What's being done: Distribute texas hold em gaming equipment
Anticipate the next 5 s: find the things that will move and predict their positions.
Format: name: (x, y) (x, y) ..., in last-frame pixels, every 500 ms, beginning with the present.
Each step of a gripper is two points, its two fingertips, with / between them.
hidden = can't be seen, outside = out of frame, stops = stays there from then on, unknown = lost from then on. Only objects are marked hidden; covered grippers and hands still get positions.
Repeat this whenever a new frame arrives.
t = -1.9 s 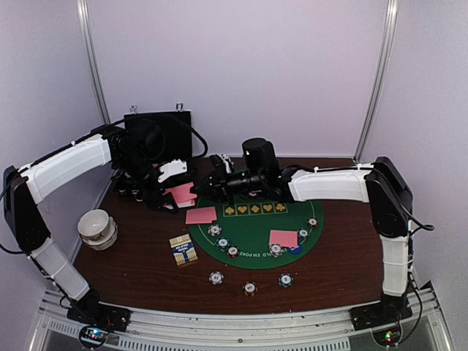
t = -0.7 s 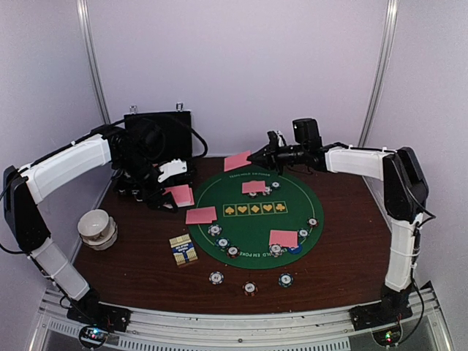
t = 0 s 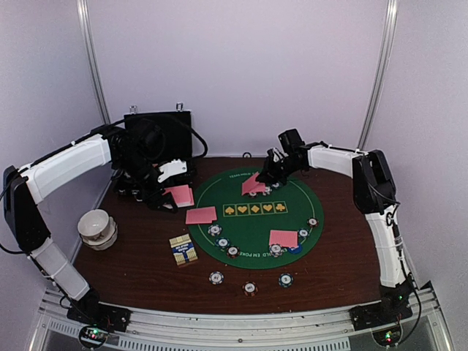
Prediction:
red-backed playing card: (178, 195) (177, 195) (177, 193) (178, 192) (178, 192) (178, 192) (179, 192) (183, 191) (185, 191) (202, 195) (235, 202)
robot's right gripper: (258, 180)/(258, 180) (259, 174)/(266, 178) (256, 165)/(269, 173) (209, 185)/(221, 197) (191, 184)/(202, 198) (179, 187)/(189, 200) (176, 191)/(186, 203) (188, 190)/(196, 200) (192, 183)/(197, 191) (196, 187)/(196, 188) (224, 180)/(224, 180)

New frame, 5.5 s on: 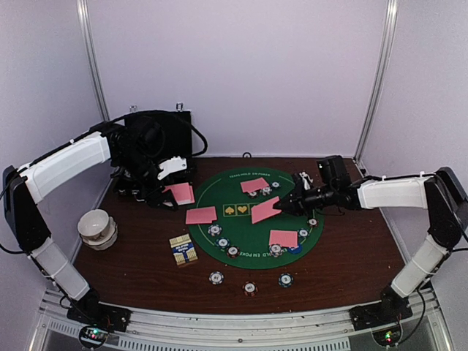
red-backed playing card: (266, 210) (279, 223) (287, 230) (286, 232) (285, 235) stops
robot's right gripper: (273, 208)/(273, 208) (286, 220)/(286, 220) (293, 228)/(295, 229) (288, 206)/(308, 215) (219, 196)/(236, 209) (186, 187)/(199, 202) (176, 188)/(188, 203) (179, 192)/(187, 204) (188, 189)/(195, 200) (193, 186)/(196, 191) (195, 192)/(195, 192)

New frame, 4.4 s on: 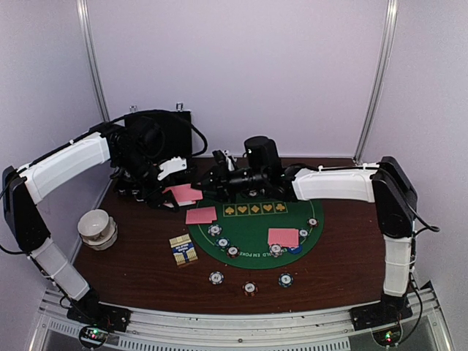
deck of red-backed cards: (180, 196) (180, 196) (179, 195) (175, 195) (170, 195) stops
red-backed card with black pips: (185, 192) (184, 192) (201, 182) hidden hidden hidden hidden (239, 214) stops
red-backed card with red pips: hidden hidden (178, 193) (173, 193) (169, 193) stops
robot's left gripper: (177, 194)/(178, 210) (176, 194)/(178, 210) (175, 193)/(177, 210) (171, 192)/(172, 208) (165, 193)/(167, 210) stops
robot's right gripper: (193, 186)/(196, 192) (194, 191)/(196, 193) (211, 181)/(211, 181) (243, 173)/(243, 173) (243, 190)/(243, 190) (240, 210)/(240, 210) (240, 223)/(242, 206) (241, 192)/(261, 170) (248, 192)/(272, 190) (241, 210)/(258, 214) (233, 205)/(248, 211)

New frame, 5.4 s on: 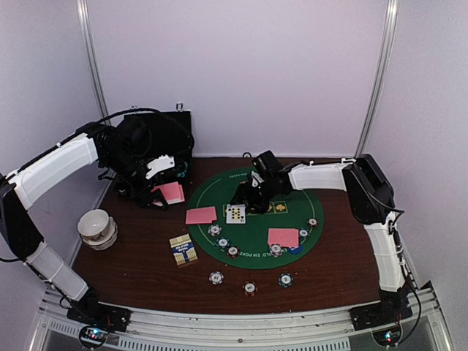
red-backed card with red pips: (167, 192) (169, 194) (169, 192) (169, 192) (169, 192) (173, 191) (173, 191) (173, 191) (173, 191) (182, 186) (208, 173)
robot's right gripper: (231, 204)/(245, 211) (208, 183)/(223, 195) (181, 186)/(194, 200) (169, 193)/(181, 208) (170, 194)/(180, 207) (182, 189)/(190, 199) (187, 188)/(191, 193) (186, 185)/(189, 191) (184, 187)/(187, 193) (185, 190)/(185, 190) (216, 174)/(216, 174)

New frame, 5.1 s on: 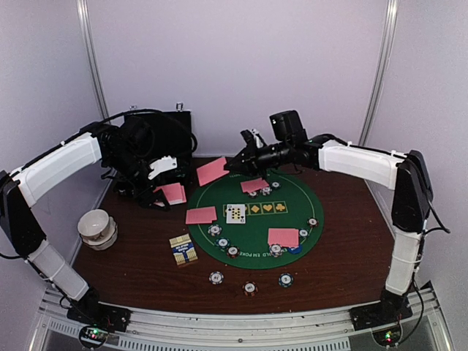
red-backed card with red pips: (212, 171) (246, 184) hidden (241, 216) stops
robot's right gripper: (224, 169)/(224, 169) (251, 183)/(251, 183) (243, 201)/(243, 201) (242, 218)/(243, 203) (242, 210)/(250, 182) (236, 166)/(264, 159) (200, 179)/(219, 191) (182, 184)/(198, 201) (170, 186)/(184, 204) (167, 192)/(179, 208) (180, 189)/(188, 200)

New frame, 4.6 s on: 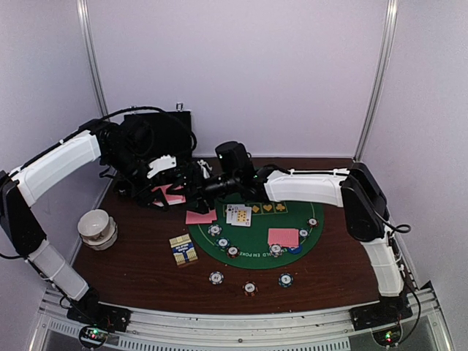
red-backed card with black pips: (167, 192) (172, 191) (174, 191) (174, 190) (174, 188) (217, 179) (257, 175) hidden hidden hidden (249, 216)
robot's right gripper: (169, 192)/(179, 206) (181, 188)/(189, 199) (186, 183)/(190, 190) (183, 183)/(186, 189) (184, 187)/(184, 187) (222, 173)/(222, 173) (263, 171)/(263, 171) (249, 195)/(249, 195) (250, 210)/(250, 210) (250, 228)/(253, 206) (247, 200)/(265, 176)

